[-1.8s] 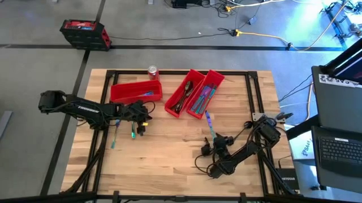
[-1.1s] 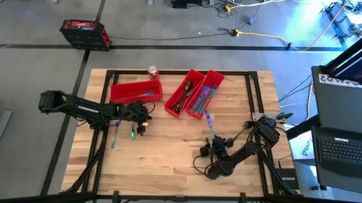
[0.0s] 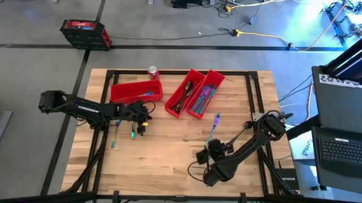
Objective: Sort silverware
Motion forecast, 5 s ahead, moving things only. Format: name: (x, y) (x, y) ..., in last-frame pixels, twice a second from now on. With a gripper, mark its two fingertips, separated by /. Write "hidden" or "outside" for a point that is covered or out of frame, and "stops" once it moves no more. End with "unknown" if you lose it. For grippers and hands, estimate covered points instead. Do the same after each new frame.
iridescent table knife: (213, 130) (213, 130) (213, 130) (213, 130) (213, 130) (213, 130) (212, 136) (208, 152) (206, 155) stops
robot's left gripper: (152, 118)/(152, 118) (152, 118)/(152, 118) (152, 118)/(152, 118) (158, 114)/(158, 114) (163, 128)/(163, 128) (163, 131)/(163, 131) (163, 131)/(163, 131) (155, 155)/(155, 155) (177, 171)/(177, 171) (190, 159)/(190, 159) (201, 169)/(201, 169)
robot's right gripper: (206, 147)/(213, 144) (213, 132)/(221, 130) (218, 134)/(224, 129) (216, 120)/(219, 116) (215, 121)/(215, 121) (216, 120)/(216, 120) (216, 127)/(216, 127) (214, 143)/(214, 143) (212, 145)/(212, 145) stops

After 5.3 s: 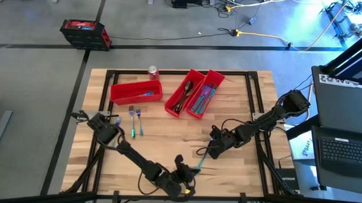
robot's left gripper: (201, 169)/(201, 169) (206, 170)/(209, 178) (199, 163)/(204, 173) (199, 165)/(203, 174) (195, 159)/(200, 168) (192, 155)/(197, 164) stops
robot's right gripper: (210, 145)/(210, 145) (210, 145)/(210, 145) (210, 146)/(210, 146) (210, 146)/(210, 146) (210, 147)/(210, 147) (206, 152)/(206, 152) (207, 149)/(207, 149) stops

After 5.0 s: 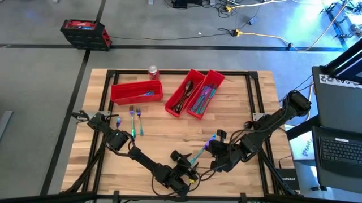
robot's left gripper: (190, 154)/(196, 162) (191, 156)/(195, 161) (192, 158)/(194, 160) (193, 158)/(194, 160) (193, 158)/(194, 159) (197, 159)/(198, 160) (200, 162)/(200, 162) (204, 165)/(206, 169) (201, 155)/(208, 167) (195, 156)/(201, 167) (197, 154)/(203, 164)
robot's right gripper: (205, 149)/(205, 149) (205, 149)/(205, 149) (205, 150)/(205, 150) (205, 150)/(205, 150) (206, 150)/(206, 150) (209, 142)/(209, 142) (212, 138)/(212, 138) stops

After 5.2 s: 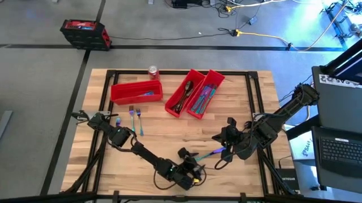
robot's left gripper: (197, 152)/(203, 163) (195, 152)/(201, 163) (196, 155)/(199, 161) (198, 157)/(199, 160) (197, 157)/(198, 159) (198, 157)/(198, 158) (198, 157)/(199, 158) (200, 157)/(200, 159) (200, 159)/(201, 160) (200, 157)/(201, 159) (200, 156)/(201, 157)
robot's right gripper: (212, 138)/(212, 138) (212, 139)/(212, 139) (212, 139)/(212, 139) (212, 139)/(212, 139) (212, 139)/(212, 139) (212, 139)/(212, 139) (212, 139)/(212, 139) (212, 138)/(212, 138) (212, 138)/(212, 138) (211, 138)/(211, 138) (219, 128)/(219, 128)

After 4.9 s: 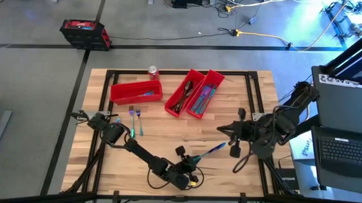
iridescent table knife: (208, 152) (210, 138) (211, 113) (212, 90) (207, 87) (206, 92) (204, 97) stops
robot's left gripper: (200, 156)/(200, 158) (201, 145)/(202, 146) (205, 116)/(206, 117) (205, 92)/(206, 93) (202, 88)/(203, 89) (201, 93)/(202, 94) (201, 93)/(204, 96) (215, 84)/(219, 89) (218, 86)/(222, 93) (221, 103)/(223, 110) (223, 110)/(225, 117)
robot's right gripper: (217, 129)/(217, 129) (225, 125)/(225, 125) (228, 120)/(228, 120) (229, 117)/(229, 117) (228, 118)/(228, 118) (228, 120)/(228, 120) (229, 121)/(229, 121) (229, 123)/(229, 123) (230, 132)/(230, 132) stops

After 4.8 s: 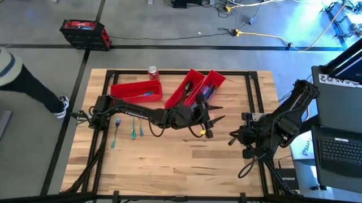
robot's left gripper: (222, 108)/(224, 115) (222, 110)/(225, 117) (221, 130)/(223, 139) (208, 155)/(208, 164) (178, 150)/(176, 158) (151, 111)/(153, 116) (145, 113)/(149, 115) (135, 116)/(140, 117) (128, 121)/(133, 121) (128, 118)/(137, 119) (129, 119)/(137, 119)
robot's right gripper: (230, 135)/(230, 135) (230, 135)/(230, 135) (230, 135)/(230, 135) (229, 135)/(229, 135) (229, 136)/(229, 136) (226, 138)/(226, 138) (218, 123)/(218, 123) (215, 113)/(215, 113) (213, 112)/(214, 108) (210, 115)/(211, 110) (210, 115)/(211, 110)

